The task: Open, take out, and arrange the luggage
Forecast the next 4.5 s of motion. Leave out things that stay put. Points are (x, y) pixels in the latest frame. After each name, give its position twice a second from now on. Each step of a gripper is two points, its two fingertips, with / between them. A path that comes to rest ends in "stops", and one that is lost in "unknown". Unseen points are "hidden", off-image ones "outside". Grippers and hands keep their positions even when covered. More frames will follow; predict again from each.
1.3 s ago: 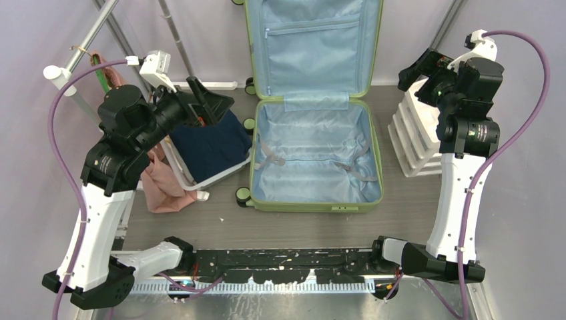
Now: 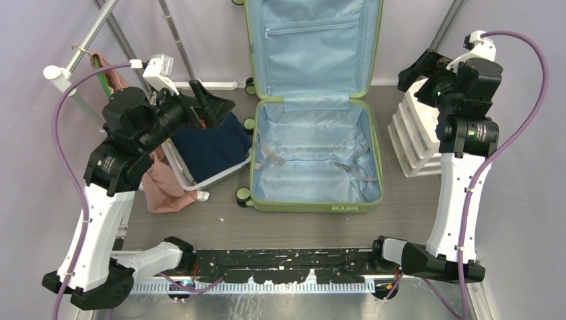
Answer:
robot's left gripper: (207, 101)/(233, 101) (211, 99)/(237, 100) (215, 98)/(240, 99) (216, 100)/(241, 101) (218, 99)/(243, 100) (224, 96)/(247, 96) (226, 101)/(247, 98) (217, 98)/(241, 97) (209, 94)/(234, 94) (209, 93)/(233, 94)
robot's right gripper: (403, 73)/(432, 86) (401, 76)/(430, 88) (401, 76)/(431, 87) (401, 76)/(431, 87) (400, 76)/(430, 87) (398, 76)/(427, 87) (386, 83)/(413, 92) (386, 83)/(414, 91) (388, 81)/(416, 89) (394, 79)/(423, 88)

